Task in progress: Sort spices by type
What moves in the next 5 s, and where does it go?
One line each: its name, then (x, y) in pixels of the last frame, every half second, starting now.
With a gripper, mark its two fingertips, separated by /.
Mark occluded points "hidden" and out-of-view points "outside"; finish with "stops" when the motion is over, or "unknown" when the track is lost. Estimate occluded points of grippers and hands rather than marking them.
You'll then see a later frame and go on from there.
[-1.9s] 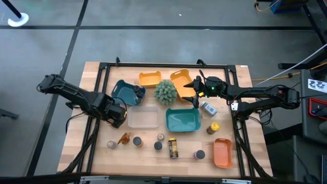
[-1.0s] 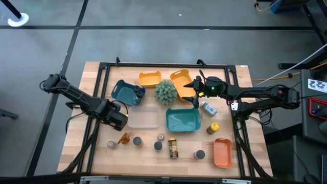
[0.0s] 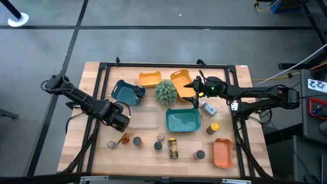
brown spice jar with tan lid: hidden hidden (112, 106) (121, 108) (129, 109) (144, 87) (151, 73) (148, 73) (146, 75) (145, 77) (145, 78)
robot's left gripper: (110, 120)/(120, 126) (111, 121)/(118, 125) (110, 120)/(117, 124) (110, 117)/(118, 119) (122, 107)/(128, 109) (137, 86)/(141, 88) (143, 71)/(148, 74) (140, 69)/(146, 72) (140, 71)/(146, 75) (140, 73)/(145, 78) (140, 73)/(146, 78)

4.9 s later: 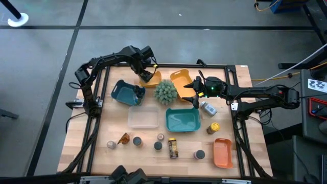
robot's left gripper: (140, 73)/(145, 78) (140, 73)/(146, 78) (141, 71)/(147, 76) (140, 71)/(146, 76) (139, 70)/(145, 76) (137, 65)/(142, 72) (149, 61)/(153, 68) (153, 65)/(156, 74) stops
robot's right gripper: (182, 98)/(184, 87) (182, 98)/(184, 87) (182, 98)/(184, 87) (182, 98)/(184, 87) (182, 98)/(184, 87) (182, 91)/(186, 81) (196, 95)/(202, 87) (203, 103)/(211, 95) (202, 107)/(209, 100) (202, 108)/(208, 100) (203, 106)/(207, 102)

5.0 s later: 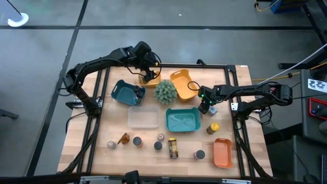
white bottle with blue label: (209, 108) (211, 106) (209, 99) (195, 85) (183, 78) (184, 79) (184, 80) (183, 81) (186, 84) (187, 86) (189, 87)
robot's left gripper: (154, 66)/(156, 75) (154, 66)/(156, 74) (154, 66)/(156, 75) (157, 67)/(159, 76) (168, 66)/(171, 75) (175, 66)/(179, 74) (177, 70)/(180, 78) (177, 71)/(180, 79) (178, 71)/(181, 80) (177, 70)/(179, 79) (156, 77)/(158, 86)
robot's right gripper: (203, 106)/(207, 102) (203, 106)/(207, 101) (203, 100)/(206, 95) (186, 81)/(189, 76) (177, 77)/(180, 71) (182, 75)/(186, 70) (179, 78)/(183, 73) (179, 80)/(183, 74) (178, 81)/(183, 75) (179, 78)/(184, 72) (185, 79)/(189, 72)

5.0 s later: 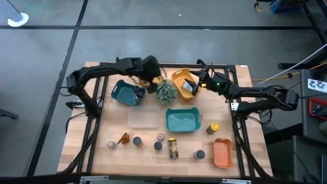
robot's left gripper: (156, 77)/(158, 86) (128, 100)/(134, 108) (120, 120)/(128, 128) (119, 130)/(126, 139) (121, 132)/(127, 141) (123, 134)/(127, 140) (124, 136)/(124, 137) (120, 132)/(120, 132) (116, 135)/(117, 136) (117, 132)/(121, 138) (121, 133)/(124, 140)
robot's right gripper: (185, 79)/(189, 72) (185, 82)/(188, 75) (185, 88)/(187, 81) (185, 93)/(186, 86) (183, 105)/(182, 97) (183, 108)/(182, 100) stops

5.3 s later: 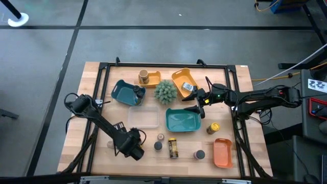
small amber sauce bottle: hidden hidden hidden hidden (162, 113) hidden hidden hidden (173, 120) stops
robot's left gripper: (122, 134)/(125, 140) (121, 134)/(122, 136) (120, 134)/(120, 134) (121, 129)/(121, 130) (159, 114)/(159, 114) (176, 114)/(176, 115) (175, 114)/(177, 118) (168, 116)/(169, 121) (160, 120)/(162, 126) (142, 131)/(145, 139) (131, 137)/(136, 144)

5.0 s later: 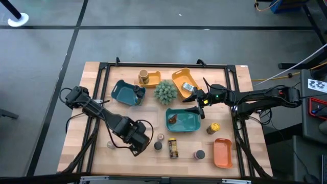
robot's left gripper: (131, 137)/(136, 144) (131, 137)/(137, 144) (132, 136)/(137, 143) (132, 136)/(137, 143) (133, 137)/(138, 143) (133, 137)/(138, 143) (134, 137)/(138, 142) (136, 131)/(140, 136) (123, 110)/(129, 114) (120, 90)/(127, 93) (122, 84)/(128, 86)

